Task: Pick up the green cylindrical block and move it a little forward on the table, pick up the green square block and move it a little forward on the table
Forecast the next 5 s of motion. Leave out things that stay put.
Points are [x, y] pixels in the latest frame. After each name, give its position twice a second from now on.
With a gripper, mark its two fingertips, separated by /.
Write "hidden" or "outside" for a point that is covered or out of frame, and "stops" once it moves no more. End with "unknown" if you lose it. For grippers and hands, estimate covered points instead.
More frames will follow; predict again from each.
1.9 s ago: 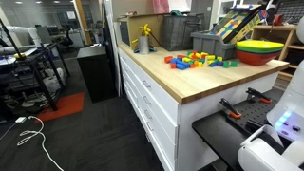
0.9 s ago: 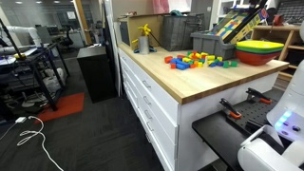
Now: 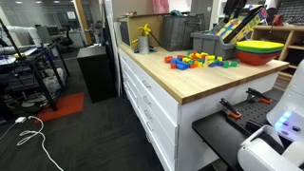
gripper: [234, 18]/[226, 22] [229, 27]/[219, 31] [227, 38]/[215, 41] [230, 48]/[217, 50] [234, 54]/[219, 56] [233, 60]/[218, 61] [233, 64]/[220, 65] [226, 68]/[222, 68] [223, 67]/[223, 67] [224, 62]/[220, 62] [232, 55]/[219, 56]

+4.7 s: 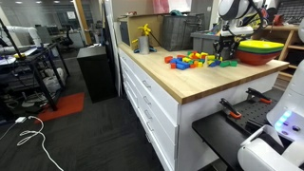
green cylindrical block: [225, 64] [225, 64] [225, 64] [225, 64] [230, 65] [232, 64] [230, 64] stops
gripper: [227, 59]/[219, 59] [235, 53]/[219, 55] [235, 57]/[219, 59] [237, 61]/[221, 63] [237, 63]/[226, 64] [231, 63]/[229, 63] [228, 62]/[224, 62] [230, 57]/[218, 56] [232, 57]/[218, 57] [235, 60]/[220, 60] [235, 62]/[220, 61]

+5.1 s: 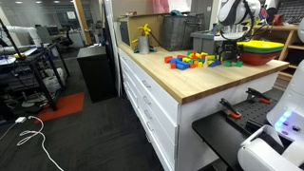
green cylindrical block: [228, 64] [228, 64] [228, 64] [228, 63] [226, 60] [221, 49] [215, 43] [208, 41] [206, 43] [207, 49] [206, 53]
gripper: [235, 62]/[220, 61] [236, 63]/[221, 62] [239, 67]/[224, 65] [233, 66]/[226, 65] [230, 64]/[224, 64] [224, 49]/[219, 49] [214, 42]/[209, 42] [208, 40]/[203, 40] [209, 44]/[204, 44] [209, 49]/[205, 50] [209, 50]/[204, 52]

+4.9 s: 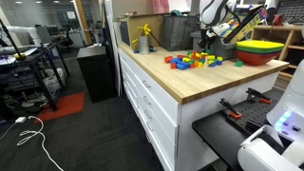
green cylindrical block: [207, 52] [202, 58] stops
gripper: [208, 50]/[204, 52] [210, 44]/[201, 49] [210, 34]/[200, 38] [215, 31]/[202, 34] [226, 37]/[212, 39] [237, 45]/[221, 47] [242, 49]/[224, 51] [247, 55]/[229, 56] [250, 58]/[233, 58] [250, 59]/[234, 59] [247, 62]/[234, 62]

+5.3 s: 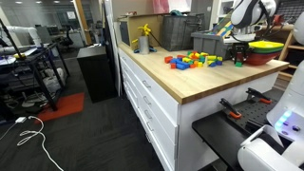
green square block: [238, 64] [234, 60] [226, 52] [219, 44] [212, 44] [212, 48] [214, 54] [215, 58] stops
gripper: [243, 64]/[235, 63] [238, 61]/[232, 61] [230, 52]/[224, 52] [222, 42]/[216, 42] [214, 42]/[209, 43] [213, 47]/[208, 48] [216, 53]/[211, 54] [218, 54]/[209, 56] [218, 44]/[205, 48] [212, 35]/[199, 37] [212, 27]/[200, 29]

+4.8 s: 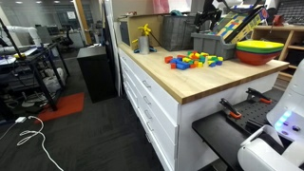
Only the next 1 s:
gripper: [210, 30]/[198, 32] [219, 22]/[208, 23] [227, 16]/[219, 16]

